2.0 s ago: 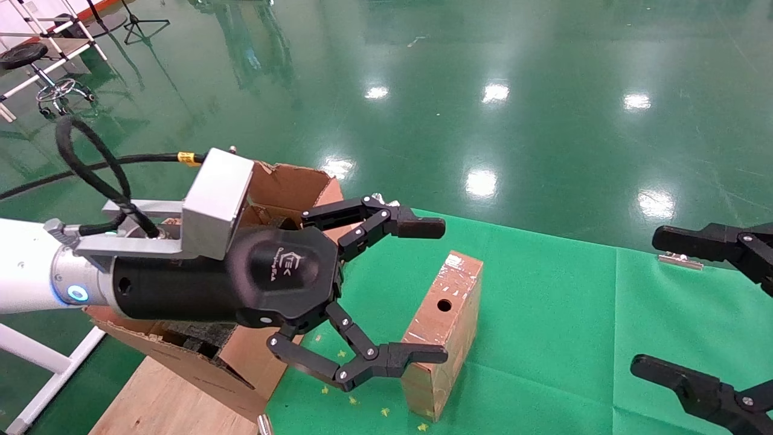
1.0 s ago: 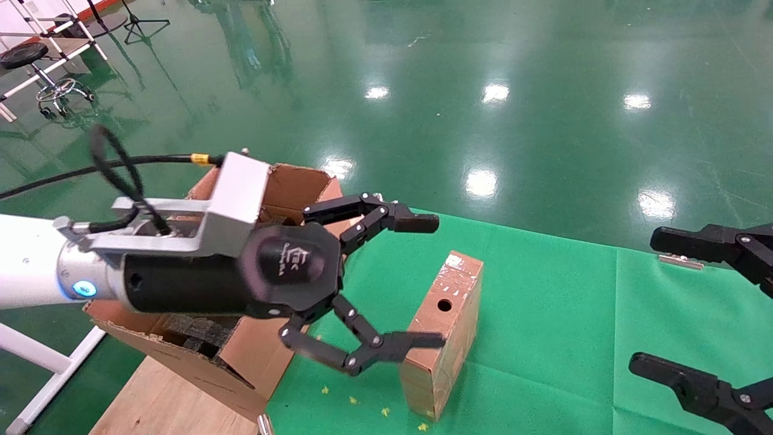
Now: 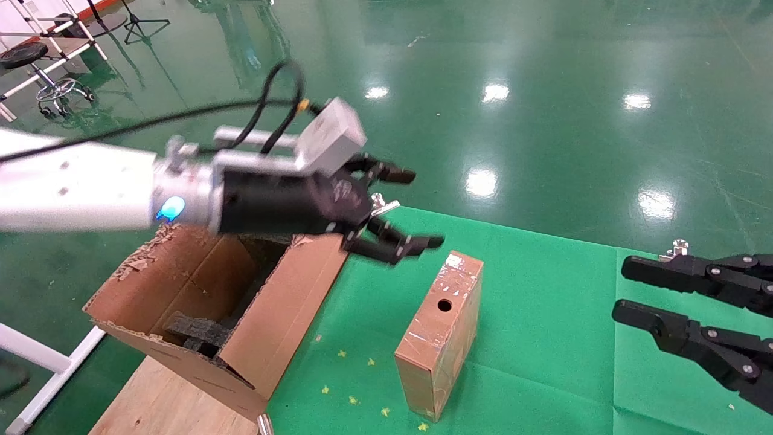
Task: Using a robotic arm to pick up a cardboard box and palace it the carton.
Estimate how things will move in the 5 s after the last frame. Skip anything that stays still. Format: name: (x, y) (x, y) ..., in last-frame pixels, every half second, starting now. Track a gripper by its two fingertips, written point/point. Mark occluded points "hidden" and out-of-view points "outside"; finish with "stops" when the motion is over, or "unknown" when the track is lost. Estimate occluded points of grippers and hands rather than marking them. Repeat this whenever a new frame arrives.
small brown cardboard box: (441, 335) (441, 335) (441, 335) (443, 337) (441, 335) (439, 335) (436, 335) (436, 299) (370, 211) (239, 158) (189, 227)
robot's left gripper: (443, 250)/(424, 194) (464, 263)/(434, 220) (481, 326)/(449, 279) (472, 361)/(442, 309) (467, 341)/(438, 292) (467, 340)/(438, 291) (467, 337)/(442, 295) (461, 312)/(446, 288) (386, 150)/(378, 141) (225, 126)/(217, 119) (195, 198)/(187, 192)
robot's right gripper: (742, 351)/(750, 300) (739, 330)/(741, 316) (739, 326)/(740, 320) (739, 326)/(740, 320) (739, 326)/(740, 320) (739, 327)/(741, 318) (740, 342)/(746, 306) (754, 375)/(766, 286) (772, 400)/outside outside outside

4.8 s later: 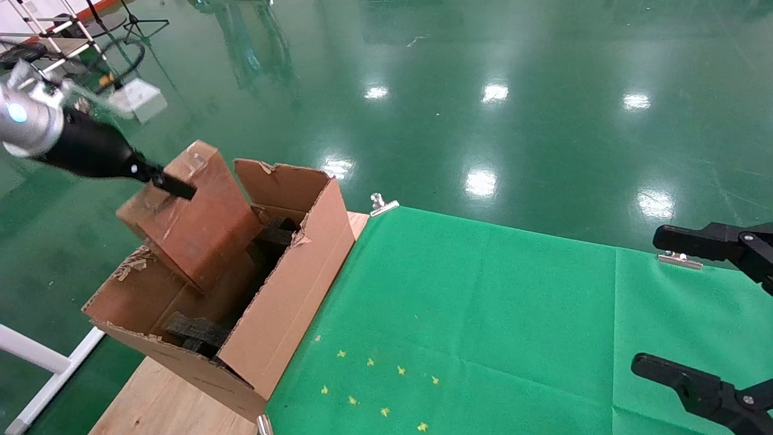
small brown cardboard box: (191, 216) (186, 244) (197, 258) (206, 271) (212, 280) (222, 289) (232, 297) stops
robot's left gripper: (202, 180)/(194, 174) (186, 205)/(178, 199) (196, 230)/(188, 225) (208, 249)/(200, 246) (216, 260)/(208, 256) (217, 262)/(208, 257) (222, 263)/(202, 252) (249, 233)/(222, 221) (249, 215)/(221, 201) (278, 209)/(253, 191) (331, 206)/(310, 179)

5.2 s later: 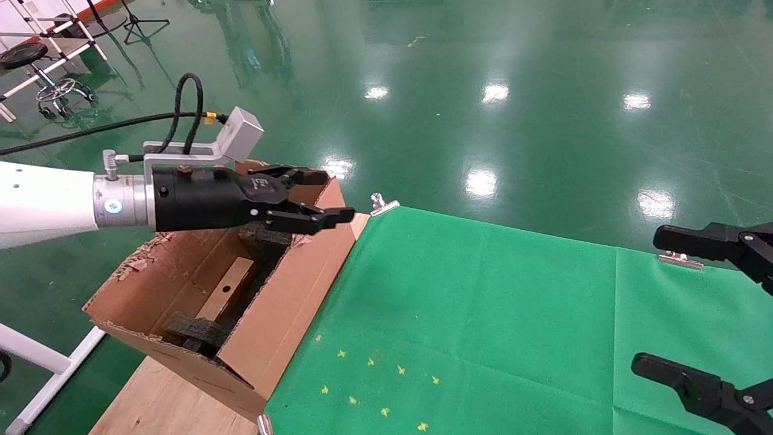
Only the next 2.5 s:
robot's left gripper: (352, 210)/(332, 177) (400, 241)/(386, 187) (436, 325)/(434, 229) (442, 361)/(444, 247) (441, 349)/(441, 241) (440, 346)/(441, 240)

